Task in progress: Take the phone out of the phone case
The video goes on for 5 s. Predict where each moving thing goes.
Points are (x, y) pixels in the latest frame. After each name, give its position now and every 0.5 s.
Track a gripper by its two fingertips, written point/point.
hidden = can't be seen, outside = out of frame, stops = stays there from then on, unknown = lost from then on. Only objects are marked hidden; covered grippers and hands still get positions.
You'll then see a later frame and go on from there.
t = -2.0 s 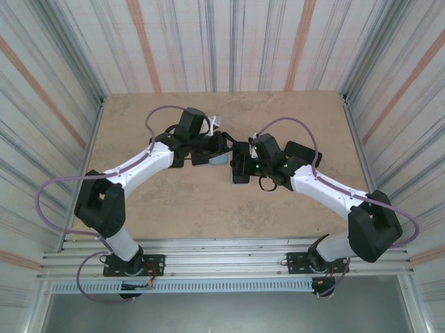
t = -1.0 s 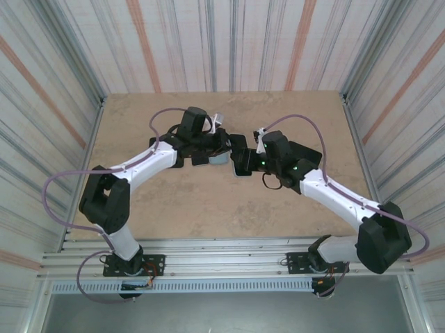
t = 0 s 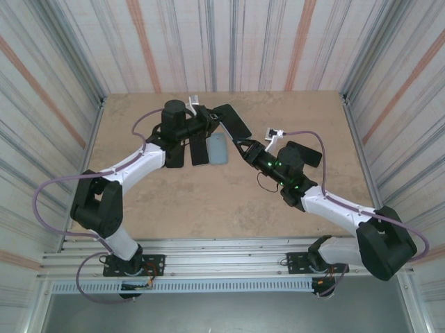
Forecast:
black smartphone: (232, 123) (231, 119) (231, 116) (229, 113) (228, 112) (227, 113) (227, 112) stops
light blue phone case: (232, 123) (231, 120) (231, 117) (229, 113) (228, 113) (227, 113) (227, 112) stops
robot's left gripper: (225, 115)/(225, 114) (223, 113)/(224, 111) (222, 110)/(223, 108) (221, 103)/(220, 101) (217, 105)/(217, 103) (219, 107)/(219, 105) (219, 106)/(219, 104) (220, 107)/(220, 105) (220, 108)/(221, 106) (219, 106)/(219, 104) (222, 104)/(222, 102)
robot's right gripper: (234, 140)/(238, 144) (232, 137)/(234, 139) (232, 134)/(232, 135) (237, 141)/(238, 141) (227, 136)/(230, 138) (228, 132)/(230, 133) (229, 134)/(229, 134) (227, 138)/(229, 139) (229, 133)/(230, 133) stops

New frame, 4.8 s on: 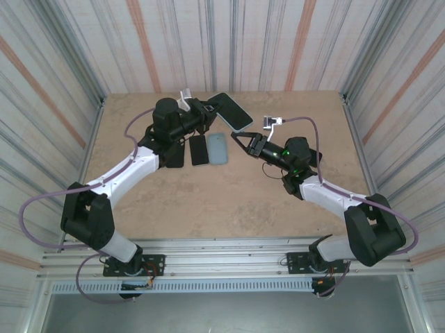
black smartphone: (230, 112) (231, 114) (231, 114) (230, 113) (228, 112) (225, 111) (225, 116) (225, 120) (222, 122) stops
light blue phone case: (230, 113) (231, 114) (231, 114) (230, 114) (228, 113) (225, 112) (225, 116) (225, 120) (222, 122) stops
robot's left gripper: (222, 106)/(222, 104) (222, 107)/(222, 105) (222, 107)/(222, 105) (221, 106)/(221, 104) (222, 106)/(222, 104) (218, 105)/(218, 103) (222, 96)/(222, 96) (222, 110)/(222, 110) stops
robot's right gripper: (232, 134)/(233, 135) (232, 134)/(232, 134) (233, 132)/(234, 133) (233, 132)/(233, 132) (234, 135)/(234, 135) (242, 133)/(246, 135) (244, 141)/(250, 136) (233, 149)/(235, 142) (230, 151)/(231, 146) stops

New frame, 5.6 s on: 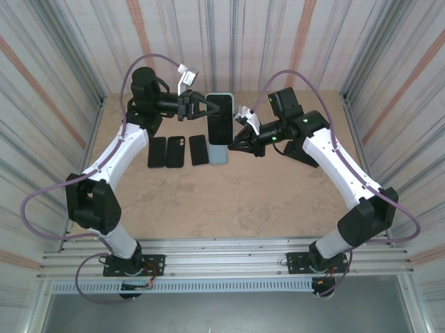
black smartphone: (220, 119) (220, 117) (220, 116) (222, 119) (225, 119) (228, 109) (228, 108) (225, 112) stops
light blue phone case: (220, 119) (220, 117) (220, 116) (222, 119) (225, 119) (228, 109) (228, 109) (225, 113) stops
robot's left gripper: (220, 109)/(219, 109) (220, 107)/(219, 107) (220, 106)/(220, 106) (221, 105)/(221, 106) (225, 107)/(224, 107) (224, 97)/(224, 96) (226, 97)/(226, 95) (227, 102)/(227, 95) (212, 115)/(214, 104) (220, 134)/(222, 120) (226, 132)/(226, 121)
robot's right gripper: (229, 148)/(229, 146) (230, 146)/(230, 144) (230, 145)/(230, 143) (230, 144)/(230, 142) (227, 133)/(229, 127) (231, 124)/(233, 123) (234, 117)/(234, 118) (229, 122)/(229, 122) (231, 119)/(231, 120) (230, 117)/(230, 118) (229, 121)/(229, 121)

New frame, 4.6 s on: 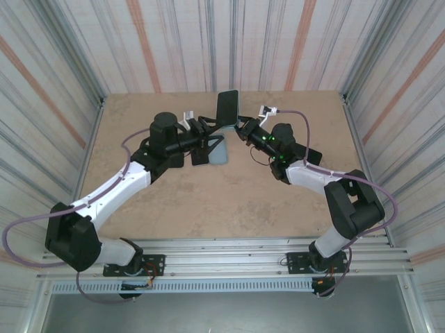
black smartphone: (227, 109) (227, 113) (228, 111) (229, 111) (229, 111) (229, 111) (230, 110) (230, 109) (231, 110) (234, 119) (238, 129)
light blue phone case: (228, 110) (227, 114) (229, 112) (229, 112) (229, 112) (230, 112) (230, 112) (231, 112) (234, 113) (248, 122) (261, 130)
robot's left gripper: (222, 136)/(224, 123) (226, 131)/(226, 120) (228, 136)/(229, 124) (229, 132)/(229, 123) (230, 135)/(230, 124) (230, 134)/(230, 125) (231, 131)/(231, 122) (228, 123)/(228, 116) (228, 115)/(228, 113) (228, 112)/(228, 110) (234, 131)/(234, 130)
robot's right gripper: (229, 116)/(230, 117) (229, 121)/(229, 121) (230, 119)/(230, 120) (230, 119)/(230, 120) (231, 119)/(231, 120) (231, 119)/(232, 120) (231, 120)/(231, 120) (231, 116)/(231, 117) (230, 118)/(231, 119) (244, 126)/(245, 127) (266, 134)/(266, 135)

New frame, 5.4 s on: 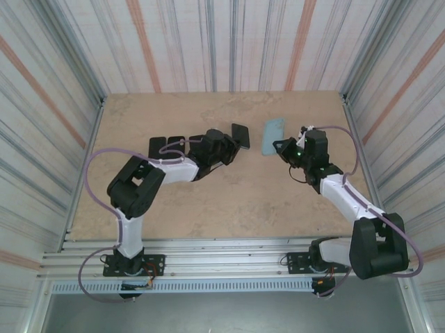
light blue phone case: (273, 137) (275, 142) (274, 146) (270, 148) (263, 146) (261, 143) stops
robot's left gripper: (240, 143)/(241, 141) (245, 146)/(245, 145) (244, 150)/(246, 146) (238, 157)/(243, 148) (233, 159)/(239, 149) (231, 159)/(237, 149) (231, 157)/(237, 147) (230, 151)/(236, 142) (229, 150)/(236, 140) (233, 146)/(241, 135) (242, 153)/(251, 141)
robot's right gripper: (274, 143)/(275, 144) (276, 149)/(277, 150) (276, 150)/(277, 151) (272, 155)/(273, 156) (265, 152)/(266, 152) (262, 147)/(263, 148) (261, 145)/(265, 148) (261, 144)/(269, 147) (260, 140)/(271, 143) (273, 140)/(291, 138) (287, 151)/(305, 141)

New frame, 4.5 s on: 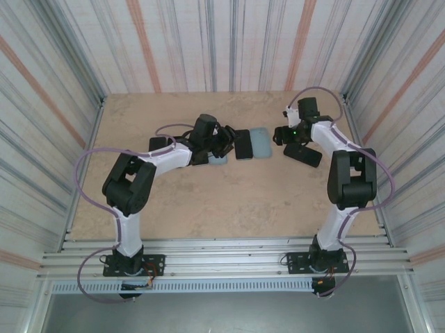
phone in black case: (303, 154) (303, 154) (303, 154) (303, 155) (302, 157) (301, 157) (291, 142) (272, 142) (266, 142) (261, 136) (253, 123)
robot's left gripper: (233, 146)/(241, 135) (242, 153)/(251, 141) (241, 152)/(251, 141) (241, 154)/(251, 142) (242, 154)/(251, 142) (242, 153)/(252, 142) (248, 141)/(257, 131) (253, 133)/(263, 127) (257, 133)/(260, 131) (255, 128)/(257, 127) (238, 103)/(239, 102)
robot's right gripper: (274, 140)/(292, 137) (287, 151)/(305, 142) (290, 157)/(305, 146) (290, 159)/(304, 147) (293, 165)/(307, 153) (295, 163)/(307, 154) (287, 145)/(300, 140) (265, 145)/(277, 141) (258, 146)/(270, 142) (256, 143)/(271, 139) (266, 133)/(275, 136)

